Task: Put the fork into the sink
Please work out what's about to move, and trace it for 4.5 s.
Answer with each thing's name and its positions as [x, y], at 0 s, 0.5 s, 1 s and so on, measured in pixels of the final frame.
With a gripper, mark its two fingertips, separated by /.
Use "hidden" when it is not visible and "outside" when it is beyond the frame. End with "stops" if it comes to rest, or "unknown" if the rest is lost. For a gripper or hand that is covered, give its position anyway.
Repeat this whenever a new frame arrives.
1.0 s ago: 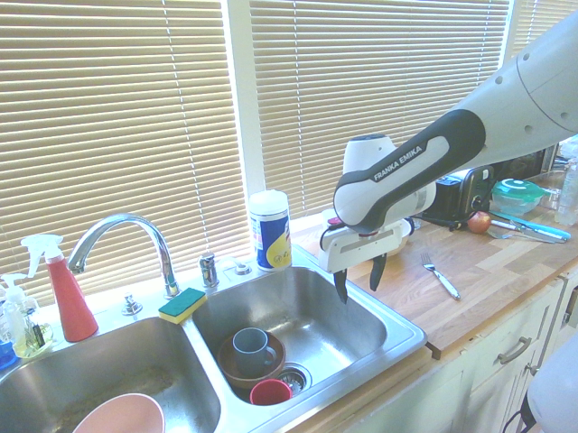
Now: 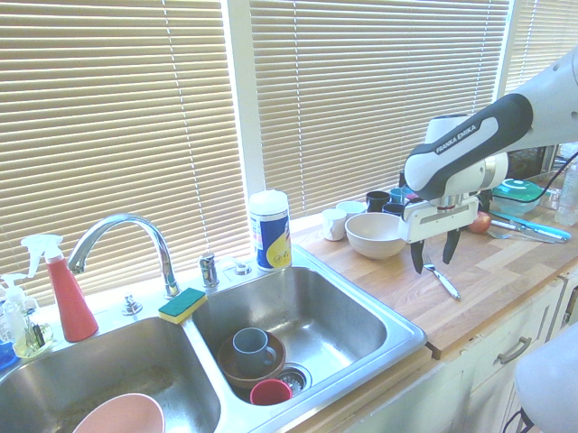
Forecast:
silver fork: [440, 277] [440, 277] [440, 277] [440, 277] [439, 278] [436, 277] [441, 249] [356, 246] [335, 290] [319, 337]
robot gripper: [419, 273]/[446, 263] [432, 286]/[457, 276] [429, 283]/[455, 275] [432, 285]/[451, 279] [437, 286]/[447, 284] [439, 284]/[445, 282] [442, 255]/[448, 253] [359, 255]/[366, 253] [339, 299]/[345, 296] [322, 346]/[328, 342]

